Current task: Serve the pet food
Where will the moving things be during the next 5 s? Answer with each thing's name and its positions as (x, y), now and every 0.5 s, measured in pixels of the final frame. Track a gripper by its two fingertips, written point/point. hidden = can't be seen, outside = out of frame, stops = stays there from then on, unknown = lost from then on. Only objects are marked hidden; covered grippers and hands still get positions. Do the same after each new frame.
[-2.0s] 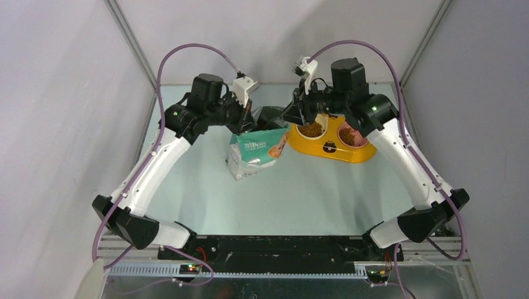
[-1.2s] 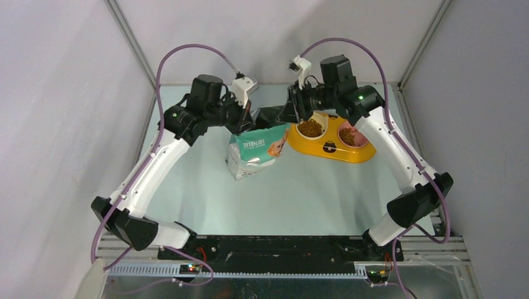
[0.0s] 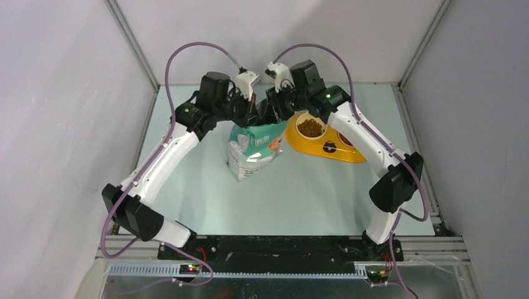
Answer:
clear plastic scoop: hidden hidden hidden (266, 116) (266, 114) (272, 115) (273, 114) (273, 115) (276, 112) (279, 108) (290, 102)
robot's left gripper: (262, 118)/(262, 118) (261, 120)/(261, 120) (261, 121)/(261, 121) (255, 118)/(255, 118) (249, 119)/(249, 119) (249, 121)/(249, 121) (248, 121)/(248, 121) stops
robot's right gripper: (265, 118)/(269, 116) (260, 125)/(263, 123) (261, 127)/(264, 125) (263, 119)/(265, 119) (271, 110)/(272, 111) (286, 102)/(286, 104) (289, 100)/(289, 104) (291, 101)/(292, 105) (295, 100)/(296, 104) (300, 93)/(301, 97) (311, 89)/(312, 94)

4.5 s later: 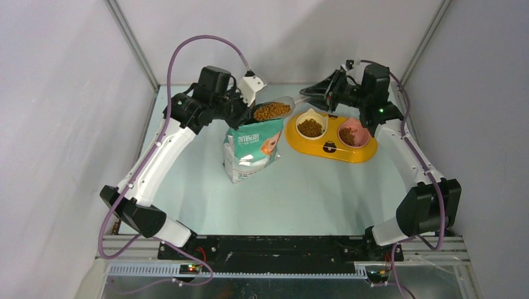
clear plastic scoop: (279, 107) (291, 101) (304, 95) (324, 92) (331, 99) (335, 108) (331, 118) (326, 122) (323, 122) stops
robot's left gripper: (250, 118)/(250, 118) (247, 117)/(247, 117) (245, 114)/(245, 114) (244, 114)/(244, 114) (245, 115)/(245, 115) (244, 116)/(244, 116) (243, 118)/(243, 118) (244, 120)/(244, 120) (244, 121)/(244, 121) (243, 124)/(243, 124) (242, 126)/(242, 126)
robot's right gripper: (301, 92)/(302, 96) (312, 89)/(312, 94) (327, 83)/(327, 88) (348, 84)/(347, 88) (354, 92)/(353, 97) (356, 101)/(356, 105) (351, 111)/(353, 114) (344, 111)/(347, 114) (338, 108)/(341, 109) (326, 106)/(331, 106) (328, 106)/(333, 106)

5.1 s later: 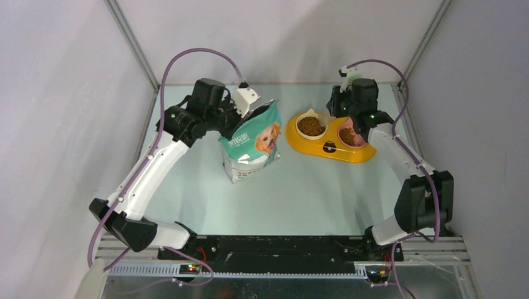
clear plastic scoop: (324, 117) (349, 97) (312, 96) (278, 110) (268, 114) hidden hidden (264, 120) (266, 118) (269, 114) (272, 112)
robot's left gripper: (242, 126)/(242, 126) (246, 127)/(246, 127) (254, 126)/(254, 126) (257, 125)/(257, 125) (257, 121)/(257, 121) (257, 120)/(257, 120) (258, 119)/(258, 119) (261, 118)/(261, 118) (259, 118)/(259, 118) (252, 115)/(252, 115) (250, 113)/(250, 113)
robot's right gripper: (329, 105)/(334, 104) (354, 87)/(359, 87) (317, 84)/(321, 80) (283, 104)/(286, 100) (267, 108)/(271, 105) (259, 125)/(263, 122) (258, 129)/(261, 127) (262, 127)/(265, 126) (268, 120)/(271, 121) (280, 110)/(281, 113) (291, 98)/(292, 102)

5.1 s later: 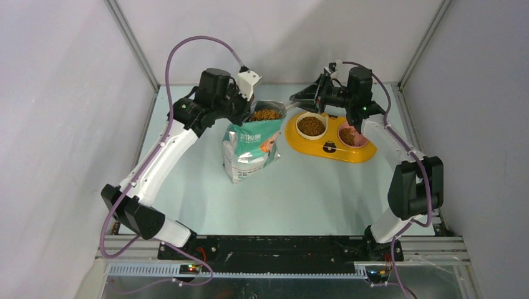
clear plastic scoop: (273, 111) (273, 110) (281, 105) (297, 99) (324, 98) (354, 106) (376, 119) (377, 133) (371, 139) (369, 138) (367, 135)
robot's right gripper: (291, 98)/(292, 102) (293, 99)/(293, 103) (301, 91)/(301, 96) (314, 88)/(314, 93) (345, 89)/(344, 93) (380, 107)/(378, 111) (399, 120)/(398, 124) (397, 133)/(396, 137) (390, 135)/(392, 139) (388, 132)/(390, 135) (381, 127)/(385, 129)

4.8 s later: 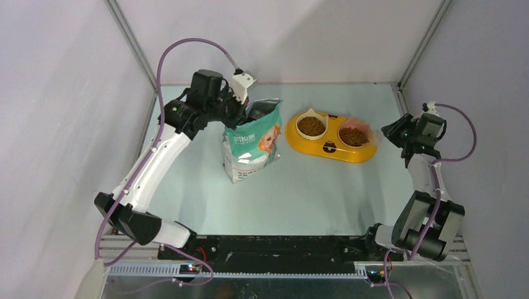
clear plastic scoop: (368, 136) (366, 132) (366, 127) (347, 140) (330, 164) (329, 174) stops
robot's left gripper: (248, 117)/(248, 117) (249, 118)/(249, 118) (249, 120)/(249, 120) (248, 120)/(248, 120) (247, 120)/(247, 120) (247, 121)/(247, 121) (248, 128)/(248, 128) (250, 136)/(250, 136) (218, 122)/(225, 135) (214, 149)/(223, 167) (233, 141)/(233, 141)
robot's right gripper: (383, 129)/(387, 132) (377, 120)/(382, 121) (379, 118)/(384, 119) (353, 128)/(356, 128) (342, 155)/(345, 158) (358, 145)/(369, 152) (318, 119)/(325, 107) (280, 123)/(279, 102) (272, 123)/(271, 120) stops

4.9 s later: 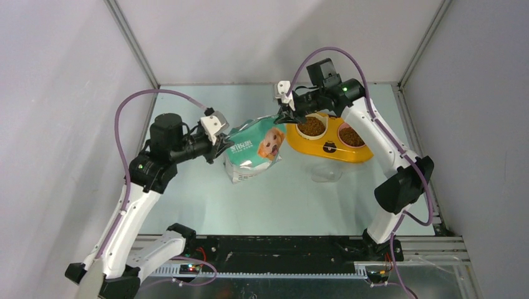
teal pet food bag: (255, 148) (251, 151) (252, 159) (252, 159) (253, 159) (255, 158) (257, 159) (257, 159) (255, 160) (257, 159) (260, 159)
robot's left gripper: (232, 139)/(234, 142) (220, 133)/(220, 133) (220, 134)/(224, 143) (230, 134)/(232, 139) (232, 136)/(233, 139) (242, 136)/(242, 136) (249, 135)/(250, 140) (250, 137)/(250, 137) (244, 135)/(244, 135) (245, 129)/(248, 137) (252, 129)/(252, 129)
robot's right gripper: (274, 123)/(274, 123) (276, 127)/(276, 127) (280, 143)/(279, 132) (265, 143)/(264, 137) (267, 137)/(268, 133) (274, 131)/(274, 131) (267, 139)/(267, 130) (261, 135)/(261, 135) (257, 128)/(257, 128) (265, 128)/(265, 128) (271, 125)/(271, 125)

